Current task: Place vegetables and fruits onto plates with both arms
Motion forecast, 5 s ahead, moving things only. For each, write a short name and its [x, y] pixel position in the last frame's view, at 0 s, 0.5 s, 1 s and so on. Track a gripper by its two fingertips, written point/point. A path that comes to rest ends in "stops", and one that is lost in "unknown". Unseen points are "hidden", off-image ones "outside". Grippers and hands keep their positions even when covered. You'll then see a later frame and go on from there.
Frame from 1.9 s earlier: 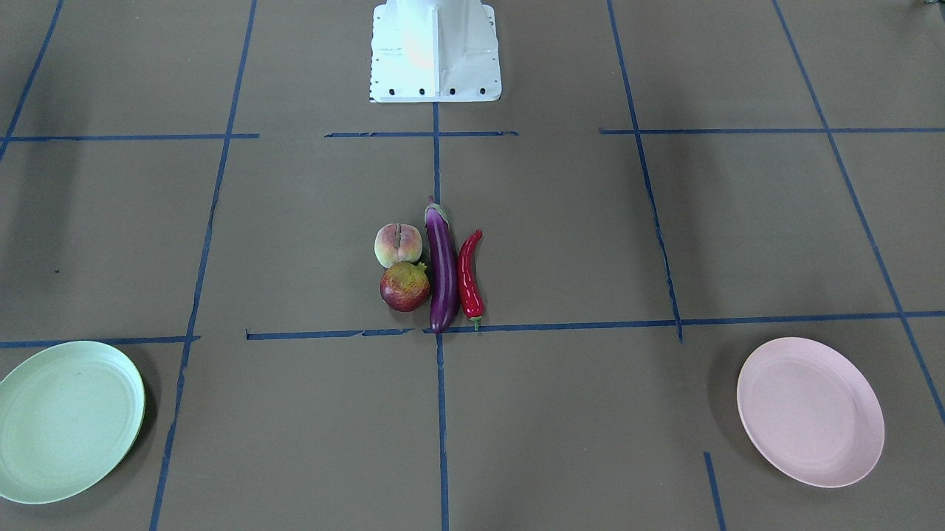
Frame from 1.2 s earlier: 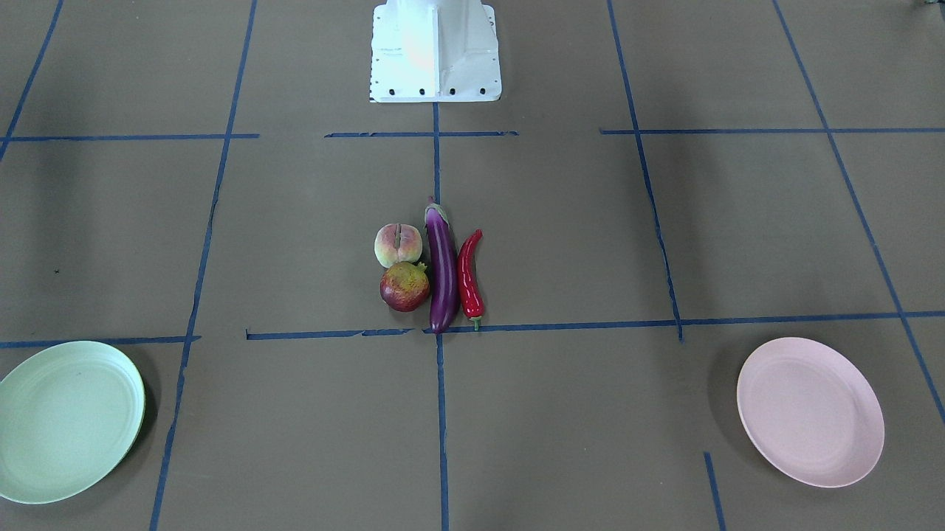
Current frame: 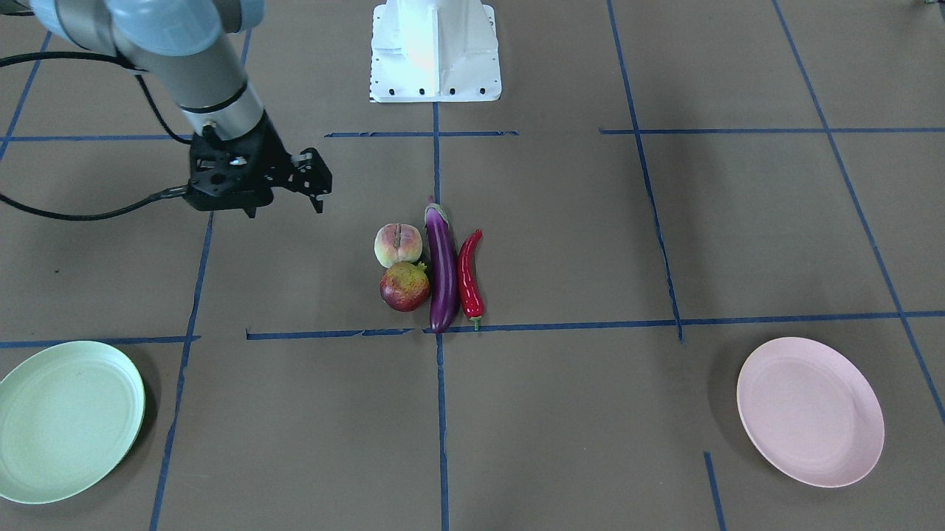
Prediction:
pale pink peach: [399, 245] [399, 245] [399, 245] [397, 245] [392, 244] [371, 228] [272, 282] [172, 335] [73, 388] [60, 391] [50, 393]
robot's right gripper: [320, 209]/[258, 214] [401, 229]/[344, 229] [425, 252]/[372, 252] [419, 249]/[367, 249] [418, 247]/[370, 247] [397, 227]/[348, 225] [298, 252]/[239, 254] [152, 297]/[86, 309] [102, 377]/[43, 393] [77, 389]/[19, 406] [66, 387]/outside

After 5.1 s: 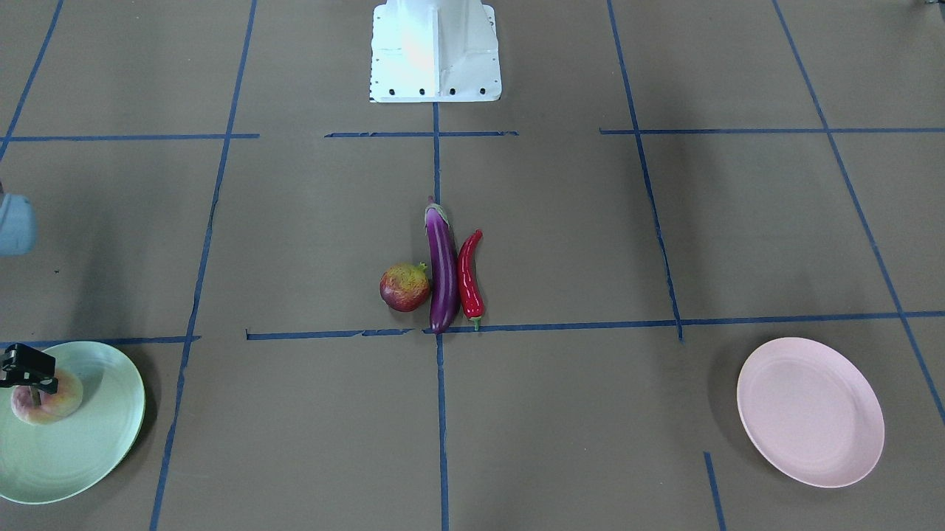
purple eggplant: [442, 267] [442, 267] [442, 267] [442, 267] [442, 267] [442, 267] [442, 267] [442, 267] [442, 267] [442, 267] [466, 269]
robot's left gripper: outside outside [929, 216]/[866, 199] [724, 202]/[669, 188] [571, 167]/[518, 162] [499, 181]/[448, 186] [471, 210]/[421, 219] [465, 220]/[416, 231] [464, 225]/[416, 237] [456, 237]/[419, 245] [455, 230]/[437, 234]
robot's right gripper: [54, 388]/outside outside outside outside outside stops

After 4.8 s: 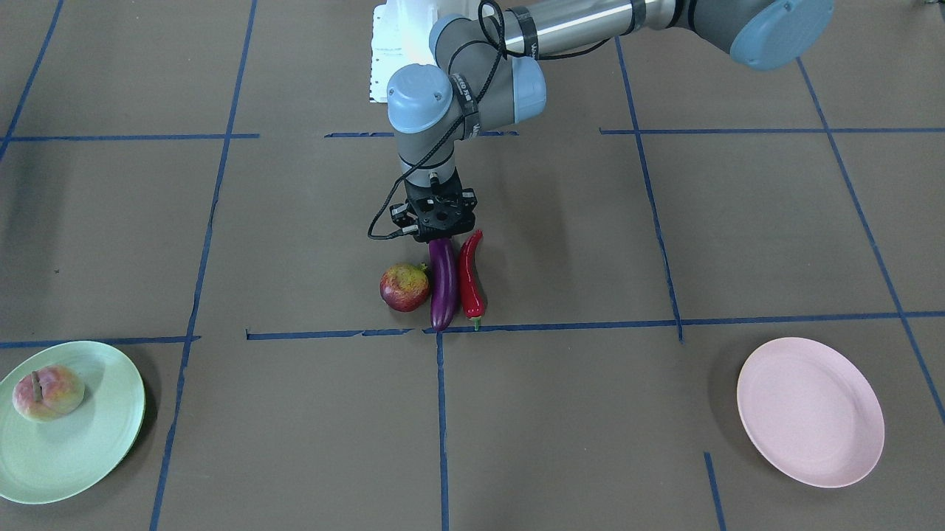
purple eggplant: [442, 267] [518, 274] [641, 334] [712, 369] [784, 405] [836, 429] [841, 426] [839, 428] stops
robot's left gripper: [447, 237]/[429, 241] [501, 221]/[482, 226] [636, 288]/[618, 295] [790, 387]/[772, 392] [837, 404]/[819, 408] [832, 377]/[793, 380] [888, 368]/[836, 369] outside/[934, 346] outside outside outside
robot's right gripper: outside outside outside outside outside outside outside [114, 264]/[48, 282] [236, 241]/[172, 257] [358, 241]/[296, 248] [426, 264]/[369, 262]

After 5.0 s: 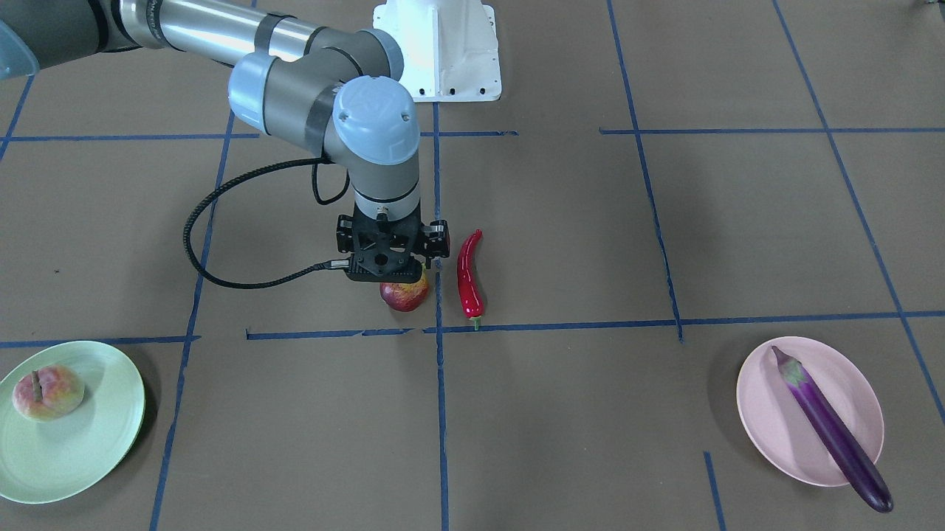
red pomegranate: [405, 286] [405, 286] [405, 286] [391, 296] [364, 314] [336, 333] [240, 365] [144, 397] [77, 419] [93, 416] [103, 413]
robot's right gripper: [425, 264]/[368, 261] [429, 272]/[373, 268] [434, 282]/[379, 280] [429, 289]/[376, 287] [425, 293]/[377, 291] [363, 332]/[308, 335] [210, 378]/[146, 391] [129, 408]/[65, 425] [107, 409]/[44, 427] [95, 411]/[21, 433] outside

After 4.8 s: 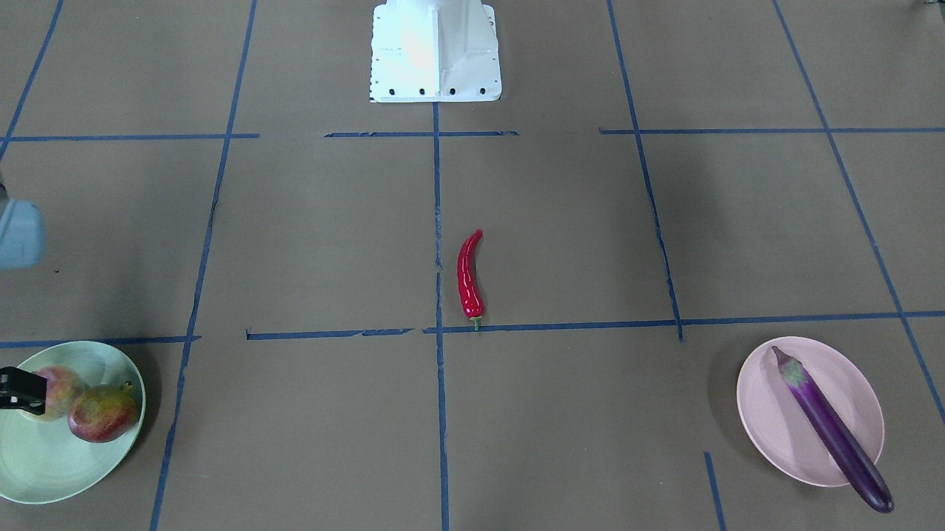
red chili pepper: [470, 277] [470, 277] [470, 277] [470, 277] [470, 277] [470, 277] [491, 292] [520, 311] [664, 358] [743, 388] [782, 406]
robot's left gripper: outside outside/[919, 243] [845, 262]/[788, 251] [665, 256]/[612, 255] [527, 244]/[476, 252] [481, 268]/[434, 277] [474, 276]/[443, 282] [498, 300]/[484, 303] [666, 355]/[652, 361] [762, 387]/[748, 395] [817, 406]/[794, 412]
robot's right gripper: [39, 407]/outside outside outside outside stops

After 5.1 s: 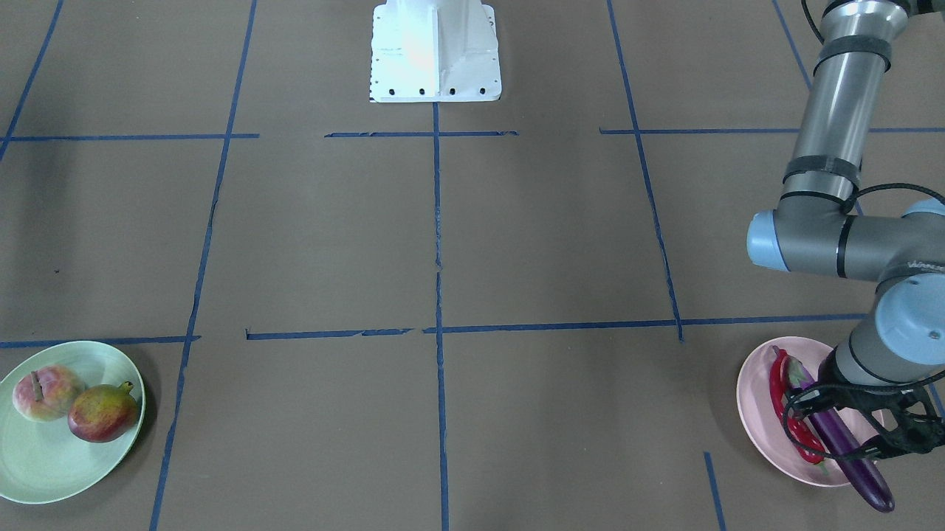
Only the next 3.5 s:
robot's left gripper: [832, 406]/[799, 414] [906, 378]/[844, 382] outside/[932, 323] outside outside stops

